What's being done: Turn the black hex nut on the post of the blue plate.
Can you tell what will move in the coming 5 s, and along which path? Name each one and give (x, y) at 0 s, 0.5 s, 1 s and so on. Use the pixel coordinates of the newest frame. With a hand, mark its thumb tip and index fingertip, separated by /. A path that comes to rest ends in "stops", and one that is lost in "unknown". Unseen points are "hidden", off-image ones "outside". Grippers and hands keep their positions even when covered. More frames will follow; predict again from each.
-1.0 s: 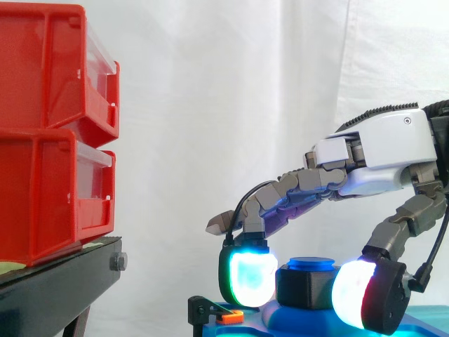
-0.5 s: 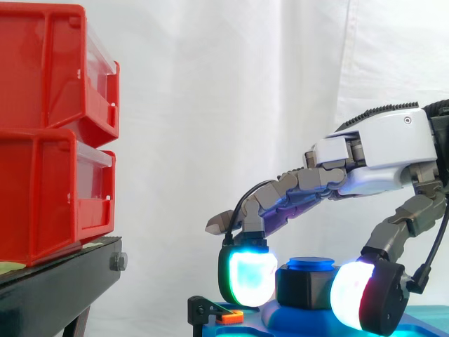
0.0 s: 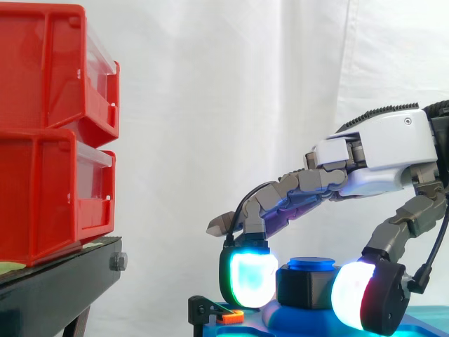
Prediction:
five-fingered robot hand with glowing fingertips: (354, 319)/(254, 298) (351, 312)/(249, 294) (349, 306)/(244, 289) (365, 261)/(258, 262) (401, 210)/(292, 230) outside outside outside outside outside outside

